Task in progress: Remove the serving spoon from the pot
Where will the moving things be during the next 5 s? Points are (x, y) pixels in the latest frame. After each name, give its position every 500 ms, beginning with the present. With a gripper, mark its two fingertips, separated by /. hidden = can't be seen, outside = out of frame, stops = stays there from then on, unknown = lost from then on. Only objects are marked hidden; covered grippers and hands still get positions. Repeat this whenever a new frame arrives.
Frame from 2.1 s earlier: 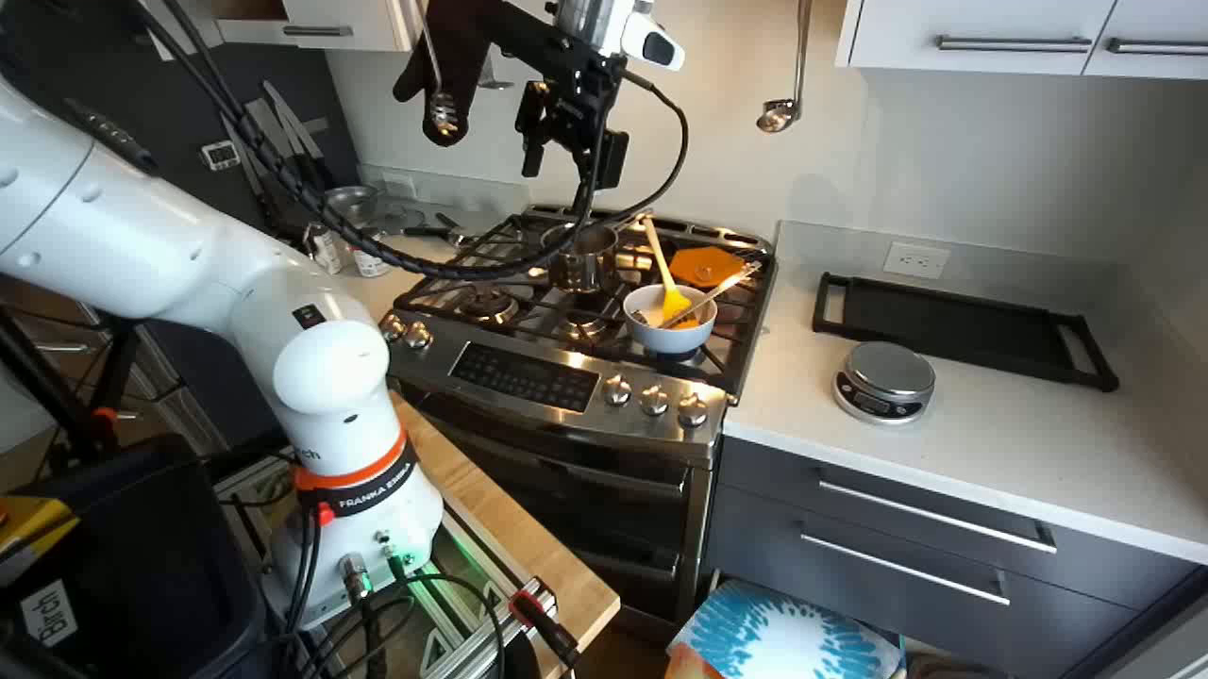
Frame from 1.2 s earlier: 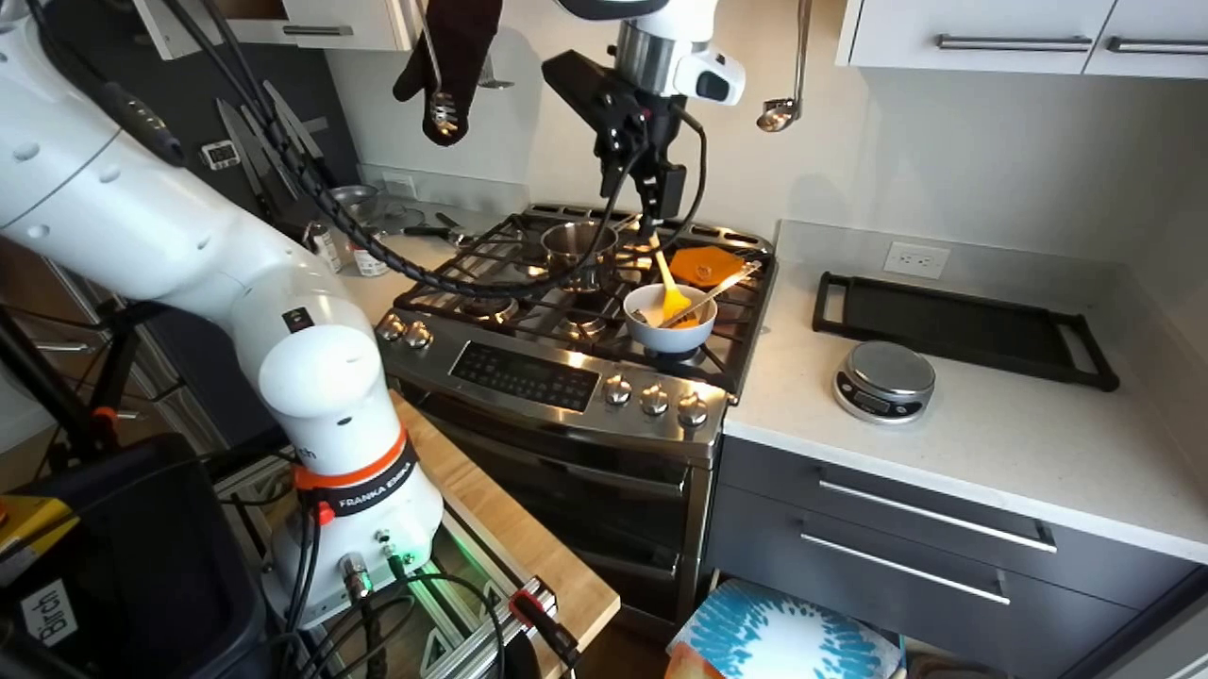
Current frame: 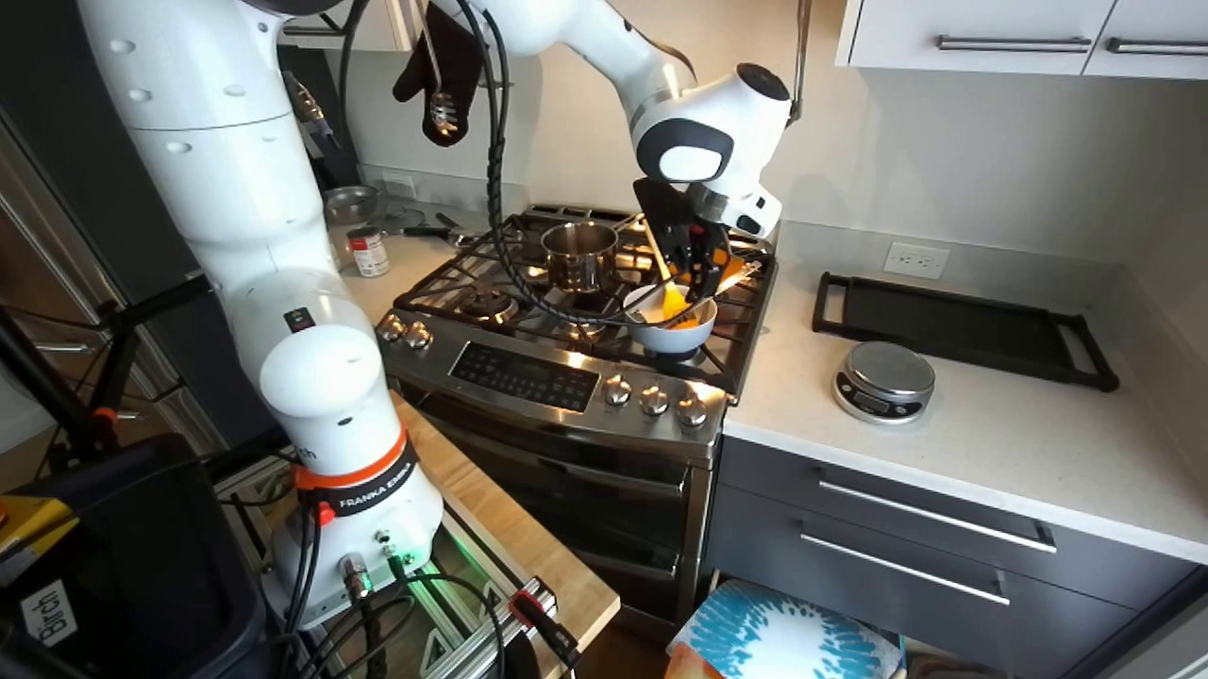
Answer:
gripper: (691, 302)/(673, 263) (688, 322)/(671, 292) (691, 329)/(677, 311) (692, 323)/(689, 320) (699, 313)/(686, 300) (703, 305)/(677, 278) (696, 319)/(669, 293) (704, 315)/(679, 292) (703, 308)/(693, 298) (704, 306)/(687, 292) (697, 300)/(680, 286)

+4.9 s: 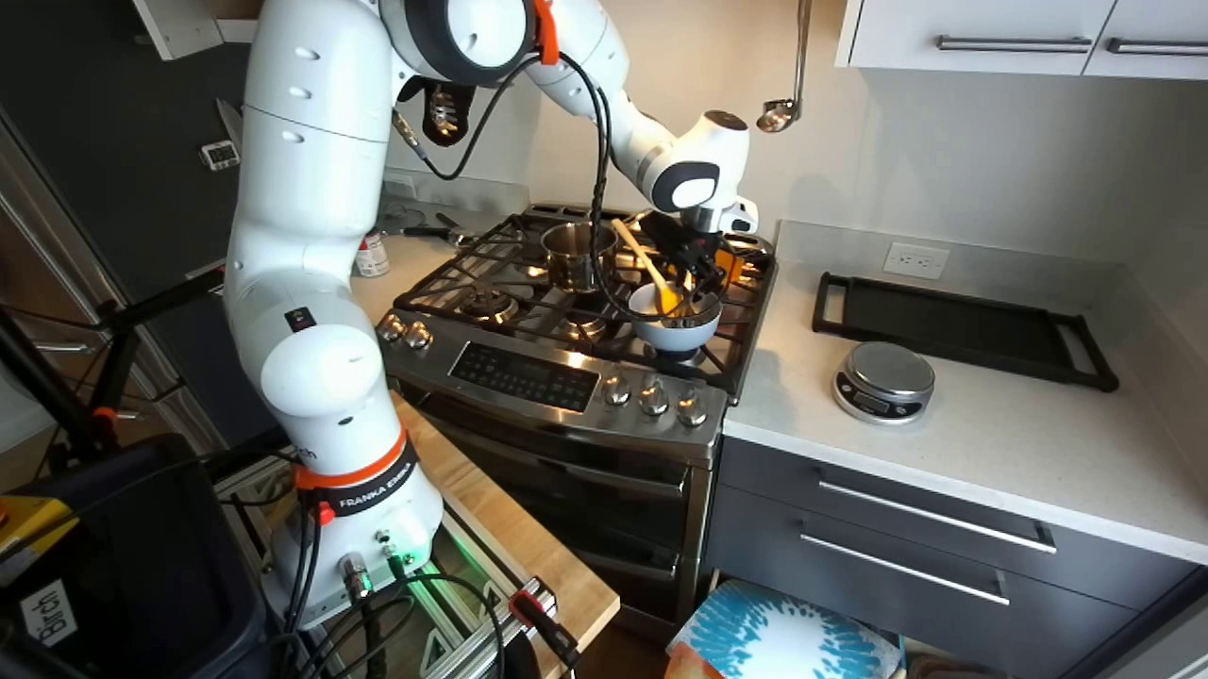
metal serving spoon: (706, 290) (706, 291) (706, 292) (706, 291) (699, 274) (736, 271) (796, 285) (829, 312) (876, 340) (889, 342) (913, 341)
gripper: (697, 301)/(681, 287) (697, 303)/(678, 290) (694, 307)/(681, 299) (691, 308)/(685, 303) (692, 284)/(685, 280) (724, 260)/(718, 254) (784, 315)/(781, 306) (792, 324)/(790, 313) (854, 358)/(853, 348) (864, 356)/(864, 347) (885, 354)/(886, 345)

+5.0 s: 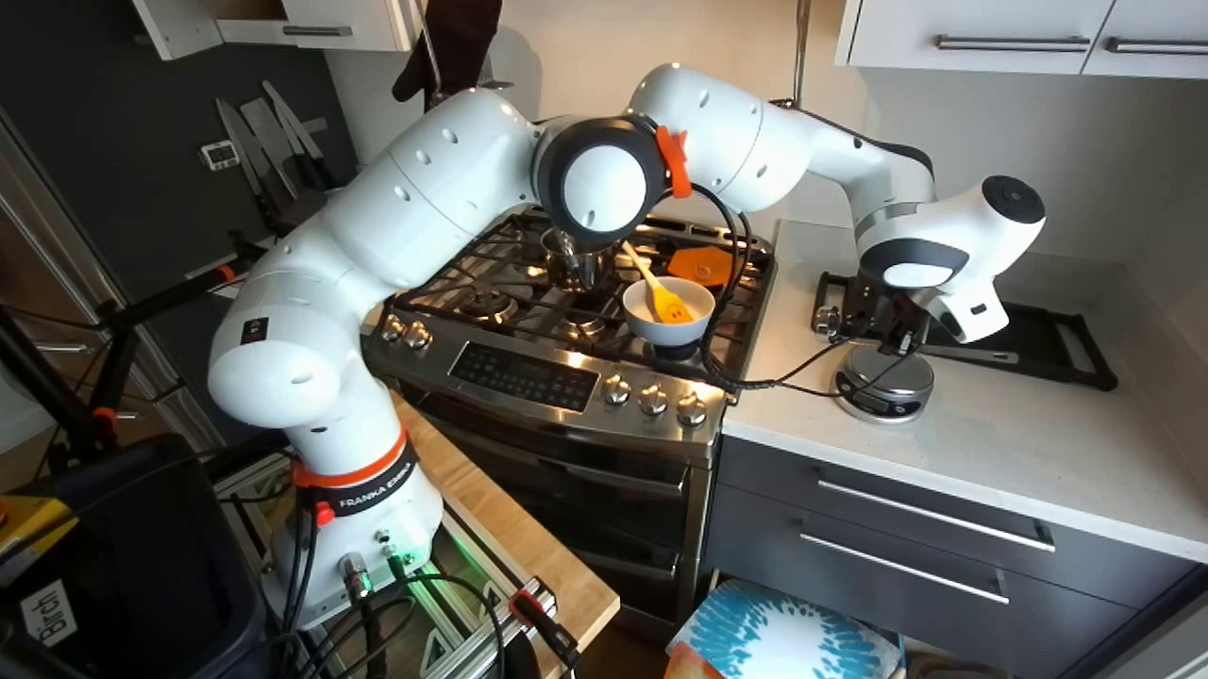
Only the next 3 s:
metal serving spoon: (913, 341) (908, 340) (910, 347) (911, 364) stops
gripper: (885, 354)/(886, 345) (878, 354)/(881, 345) (882, 353)/(886, 346) (884, 370)/(889, 363) (889, 367)/(901, 352) (892, 362)/(918, 329) (920, 348)/(937, 310)

